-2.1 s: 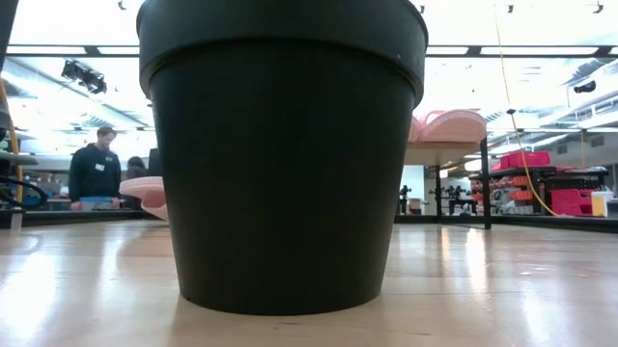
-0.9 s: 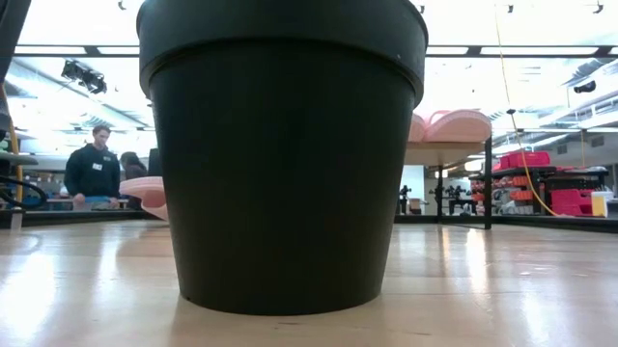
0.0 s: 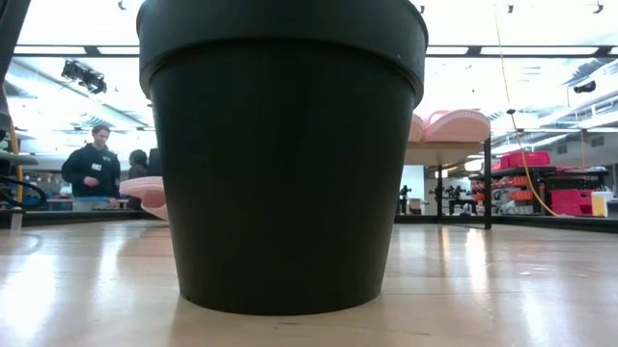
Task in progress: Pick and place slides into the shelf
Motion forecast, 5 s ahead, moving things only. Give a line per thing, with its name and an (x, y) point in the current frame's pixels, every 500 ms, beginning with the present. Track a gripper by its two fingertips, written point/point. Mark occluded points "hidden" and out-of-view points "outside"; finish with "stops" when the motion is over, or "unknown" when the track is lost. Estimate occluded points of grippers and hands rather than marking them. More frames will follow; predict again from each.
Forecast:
robot's left gripper: (334, 127)/(340, 119) (333, 128)/(340, 119) (334, 128)/(344, 114) (338, 129)/(349, 112) (336, 131)/(348, 112) (334, 132)/(346, 112) (334, 132)/(347, 111) (334, 132)/(349, 107) (339, 129)/(355, 100) (343, 124)/(359, 93) (347, 113)/(362, 81)

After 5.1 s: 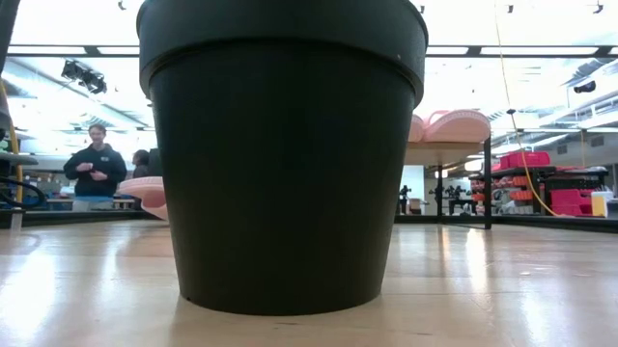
robot's left gripper: (345, 100)/(359, 67) (259, 70)/(279, 43) (180, 94)/(209, 82) (158, 119)/(180, 119) (166, 112)/(167, 110) (133, 139)/(138, 141) (128, 132)/(125, 136) (134, 144)/(130, 150) (138, 171)/(131, 192) (150, 183)/(149, 209) (145, 187)/(147, 204)
robot's right gripper: outside outside outside/(458, 0) (457, 16)/(461, 27) (455, 12)/(461, 24) (450, 11)/(456, 22) (448, 9)/(454, 22) (445, 8)/(452, 21) stops

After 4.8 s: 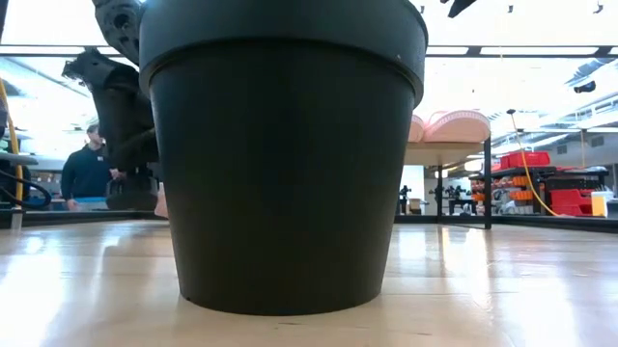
pink slide sandal: (172, 200) (169, 199) (150, 154) (154, 111) (172, 69) (183, 43) hidden hidden hidden hidden hidden
wooden shelf with black legs: (387, 173) (387, 173) (389, 173) (393, 173) (397, 173) stops
robot's left gripper: (147, 185)/(148, 207) (139, 190)/(140, 195) (123, 147)/(124, 150) (140, 54)/(142, 53) (151, 31)/(153, 29) (188, 10)/(190, 7) outside (228, 10)/(228, 6) outside (257, 24)/(257, 23) (254, 30)/(253, 30)
robot's right gripper: (443, 6)/(450, 20) (442, 6)/(450, 20) (443, 7)/(449, 19) (443, 7)/(448, 19) (440, 3)/(444, 17) outside outside outside outside outside outside

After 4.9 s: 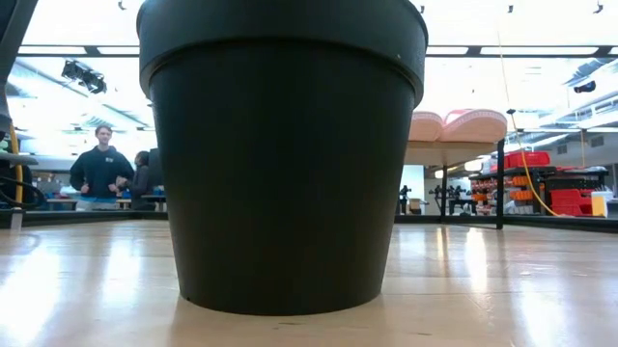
robot's left gripper: (251, 34)/(251, 34) (261, 11)/(259, 10) (242, 15)/(240, 10) outside outside outside (240, 1)/outside (227, 36)/(225, 30) (226, 39)/(225, 33) (226, 42)/(224, 36) (225, 44)/(224, 38)
robot's right gripper: outside outside outside outside outside outside outside outside outside/(338, 25) (342, 10)/(341, 35) outside/(348, 25)

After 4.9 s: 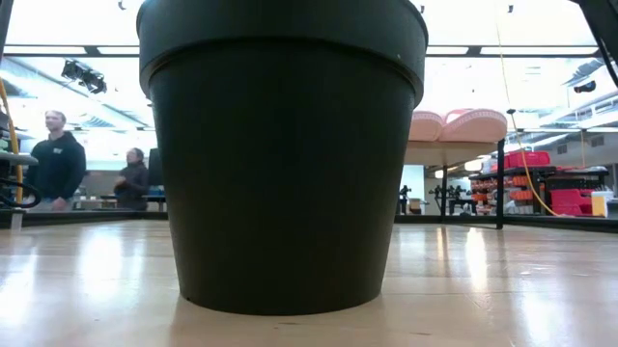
robot's left gripper: (225, 44)/(224, 38) (225, 44)/(224, 38) (224, 44)/(223, 38) (222, 54)/(220, 45) (231, 34)/(231, 22) (218, 25)/(222, 21) (213, 29)/(219, 25) (211, 30)/(218, 26) (216, 27)/(222, 24) (223, 24)/(228, 21) (231, 45)/(237, 43)
robot's right gripper: outside/(346, 26) outside/(348, 26) (350, 23)/(350, 33) (348, 27)/(348, 35) (347, 30)/(347, 38) (332, 8)/(335, 16) (363, 14)/(367, 19) (390, 19)/(395, 22) (398, 39)/(404, 43) (355, 42)/(358, 49) (322, 61)/(326, 68)

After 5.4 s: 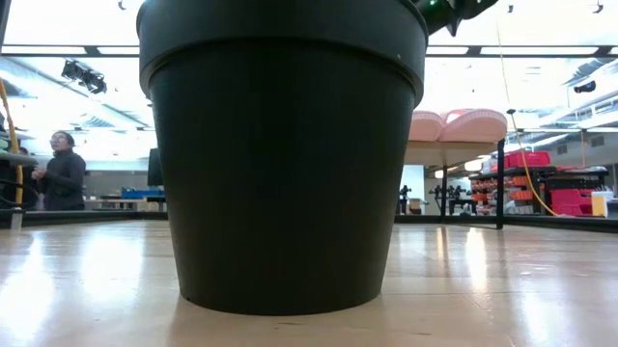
robot's left gripper: (230, 64)/(235, 62) (250, 53)/(256, 50) (257, 48)/(262, 45) stops
robot's right gripper: (327, 75)/(330, 81) (321, 83)/(324, 90) (303, 88)/(305, 95) (305, 94)/(307, 100) (307, 98)/(311, 106) (319, 100)/(322, 107) (318, 101)/(323, 109) (314, 95)/(322, 109) (307, 80)/(315, 98) (317, 85)/(331, 102) (319, 91)/(337, 110)

